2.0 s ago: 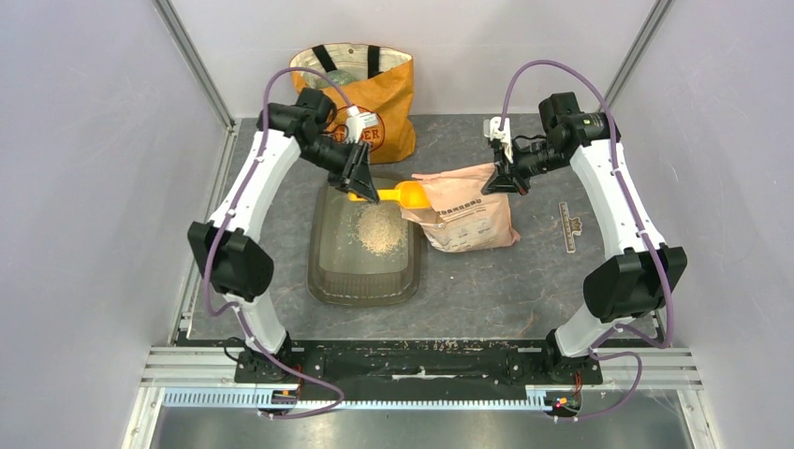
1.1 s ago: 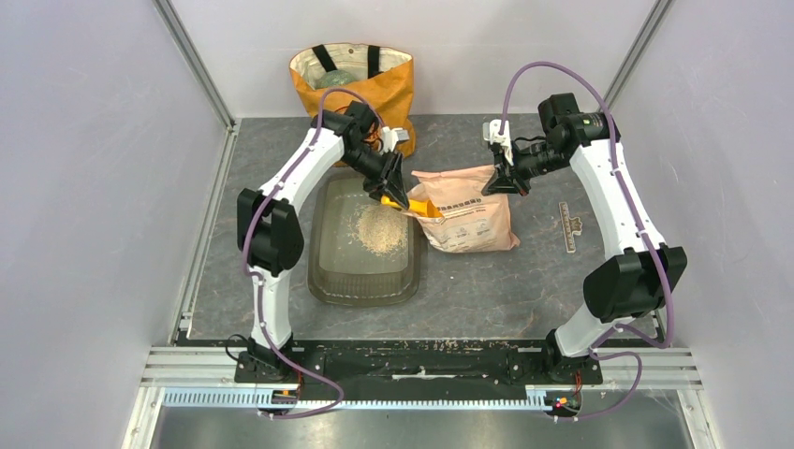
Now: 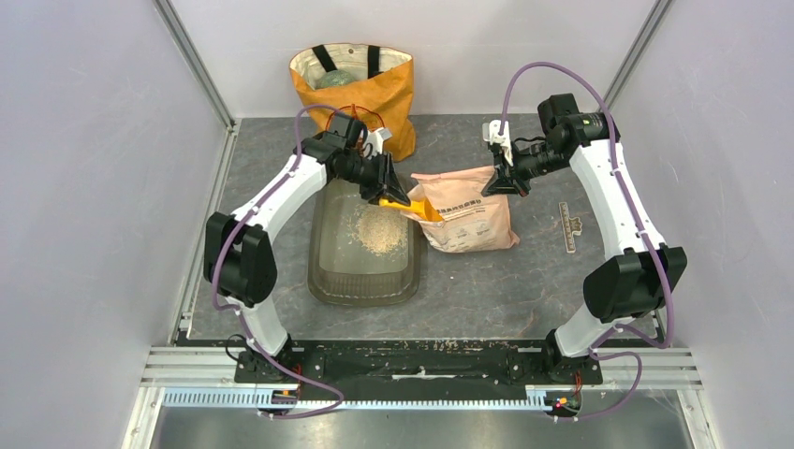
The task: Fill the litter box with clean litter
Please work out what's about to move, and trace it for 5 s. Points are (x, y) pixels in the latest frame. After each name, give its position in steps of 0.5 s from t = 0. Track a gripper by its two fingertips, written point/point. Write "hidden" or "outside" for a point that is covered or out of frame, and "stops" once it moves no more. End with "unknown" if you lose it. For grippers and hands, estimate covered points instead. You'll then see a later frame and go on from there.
yellow plastic scoop: (416, 208) (425, 207) (431, 212) (419, 202) (396, 201) (384, 207) (368, 210) (352, 214) (338, 216) (346, 211) (354, 194)
robot's left gripper: (403, 205)/(408, 203) (416, 203)/(421, 203) (434, 211)/(438, 209) (417, 203)/(419, 200) (383, 200)/(385, 197) (360, 205)/(362, 201) (327, 204)/(328, 200) (311, 211)/(313, 208) (321, 214)/(327, 215) (330, 211)/(335, 214) (336, 196)/(341, 198)
robot's right gripper: (482, 192)/(482, 192) (481, 192)/(481, 192) (481, 191)/(481, 191) (480, 190)/(480, 190) (479, 186)/(479, 186) (479, 185)/(479, 185) (476, 184)/(476, 184) (476, 184)/(476, 184) (497, 176)/(497, 176) (505, 180)/(505, 180) (510, 192)/(515, 174)

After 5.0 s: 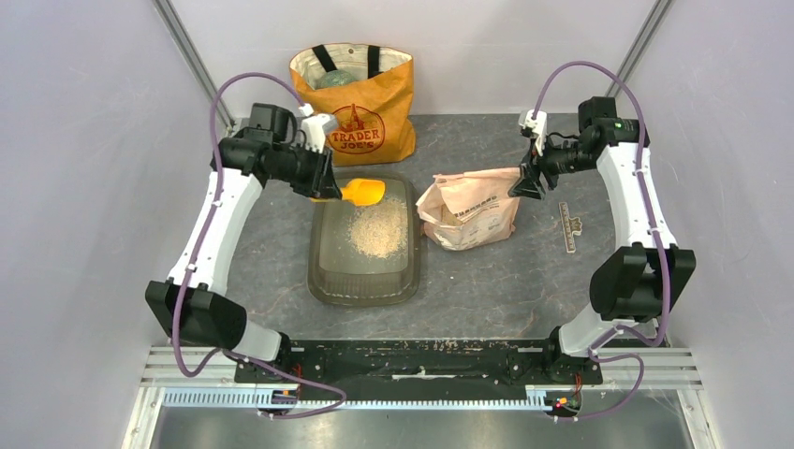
yellow plastic scoop: (355, 192) (276, 153) (272, 193) (267, 209) (250, 222) (254, 218) (266, 210) (273, 208) stops
pink litter bag: (470, 210) (470, 210) (470, 208) (470, 208) (470, 207) (474, 206) (482, 208) (485, 210) (490, 212) (490, 218) (491, 218)
robot's left gripper: (334, 193)/(340, 195) (263, 163)/(269, 160) (264, 204)/(267, 200) (266, 237)/(273, 227) (254, 233)/(271, 214) (359, 175)/(376, 188) (430, 204)/(438, 225) (442, 211)/(443, 238) (462, 209)/(465, 227) (457, 212)/(457, 212) (457, 212)/(457, 212)
robot's right gripper: (510, 192)/(515, 174) (508, 191)/(513, 172) (504, 187)/(507, 176) (504, 186)/(507, 176) (503, 184)/(506, 176) (512, 179)/(512, 179) (524, 184)/(524, 184) (524, 186)/(524, 186) (527, 188)/(527, 188) (538, 208)/(542, 194) (528, 166)/(538, 144)

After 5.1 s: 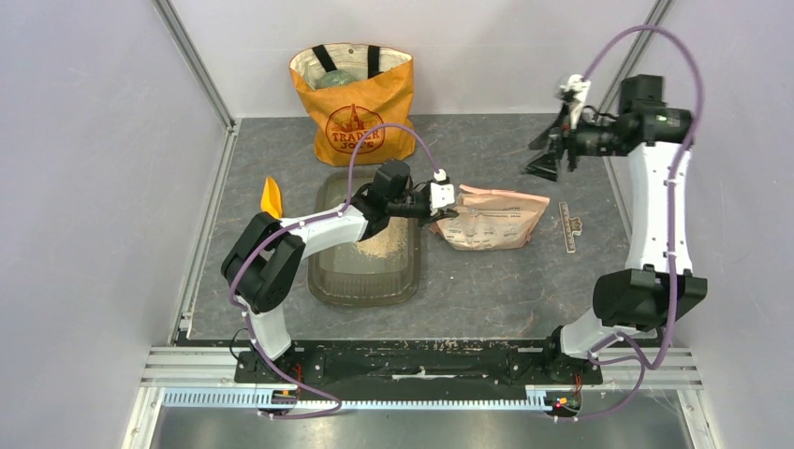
pink litter bag: (491, 218) (488, 222) (488, 229) (488, 227) (489, 227) (491, 228) (491, 230) (491, 233) (495, 237) stops
robot's left gripper: (457, 212)/(457, 212) (457, 202)/(458, 211) (455, 204)/(455, 206) (449, 195)/(449, 212) (450, 162)/(456, 185) (452, 208)/(459, 227) (470, 202)/(473, 217) (471, 216)/(471, 216) (455, 216)/(453, 229) (461, 188)/(466, 210) (460, 216)/(465, 231)
robot's right gripper: (518, 168)/(527, 147) (499, 213)/(506, 189) (510, 229)/(514, 205) (519, 221)/(520, 215) (521, 223)/(521, 219) (521, 223)/(521, 219) (520, 224)/(520, 221) (521, 220)/(521, 220) (530, 228)/(531, 222) (533, 237)/(534, 227) (536, 239)/(536, 225)

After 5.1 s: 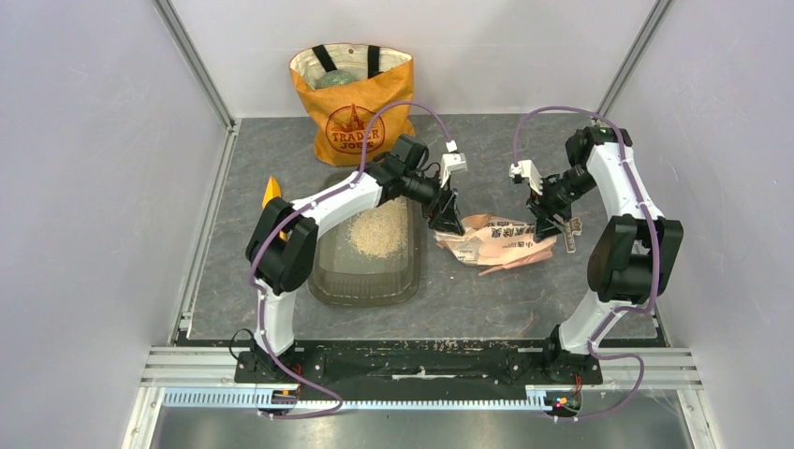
robot's left gripper: (460, 216)/(464, 233) (460, 226)/(463, 243) (458, 233)/(458, 233) (459, 226)/(459, 226) (457, 214)/(460, 234) (452, 208)/(458, 235) (473, 203)/(477, 228) (483, 219)/(483, 219) (483, 224)/(483, 225) (476, 195)/(477, 222) (476, 211)/(484, 222)
robot's right gripper: (536, 240)/(537, 226) (536, 234)/(536, 232) (539, 234)/(539, 234) (542, 229)/(546, 206) (505, 233)/(507, 220) (511, 237)/(513, 225) (519, 241)/(520, 224) (524, 226)/(524, 226) (528, 238)/(528, 238) (538, 240)/(539, 237) (540, 242)/(540, 239)

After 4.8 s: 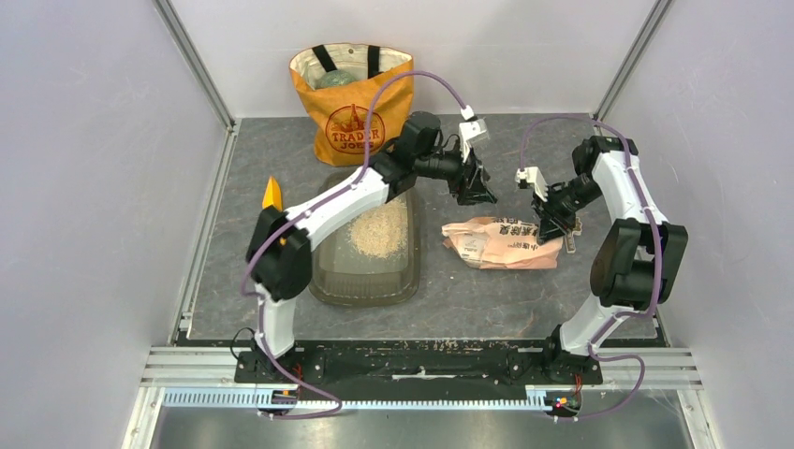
robot's left gripper: (490, 180)/(497, 199) (469, 224)/(477, 235) (445, 212)/(451, 240) (464, 219)/(464, 221) (468, 218)/(468, 218) (468, 223)/(468, 223) (454, 207)/(456, 227) (475, 188)/(478, 215) (475, 231)/(482, 243) (471, 242)/(471, 242) (458, 232)/(458, 232)
robot's right gripper: (540, 242)/(540, 239) (542, 244)/(542, 239) (528, 226)/(530, 204) (488, 217)/(489, 202) (490, 237)/(491, 225) (502, 243)/(502, 235) (518, 240)/(518, 240) (524, 241)/(524, 241) (525, 242)/(525, 242) (532, 249)/(533, 241) (534, 247)/(534, 246)

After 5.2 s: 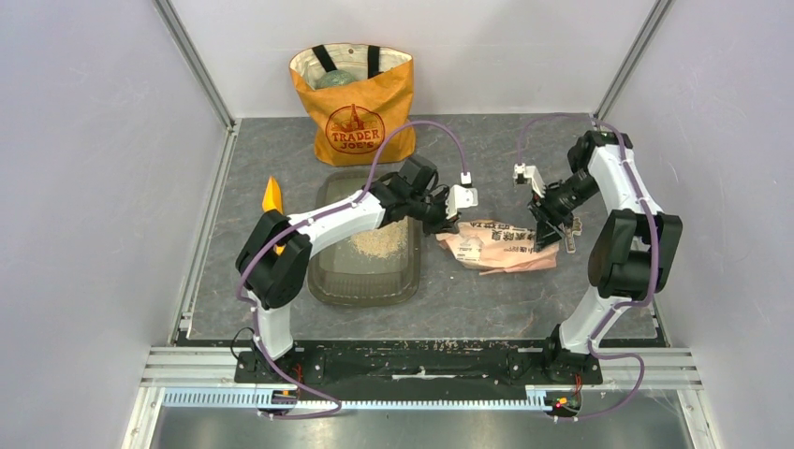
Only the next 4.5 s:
long beige bag clip: (569, 227) (569, 227) (569, 227) (569, 226) (573, 201) (556, 167) (501, 178) (486, 191) (487, 194) (478, 166)
robot's left gripper: (457, 229)/(457, 229) (452, 206)/(456, 229) (454, 190)/(460, 216) (453, 177)/(462, 205) (453, 174)/(463, 202) (462, 142)/(471, 171) (466, 172)/(467, 198) (468, 185)/(470, 204) (473, 187)/(473, 191) (460, 164)/(460, 164)
robot's right gripper: (535, 249)/(538, 237) (567, 209)/(580, 203) (578, 226)/(592, 226) (572, 230)/(578, 232) (581, 210)/(581, 210) (563, 163)/(563, 163) (512, 185)/(512, 185) (500, 193)/(500, 193) (499, 197)/(499, 197) (504, 185)/(516, 158)

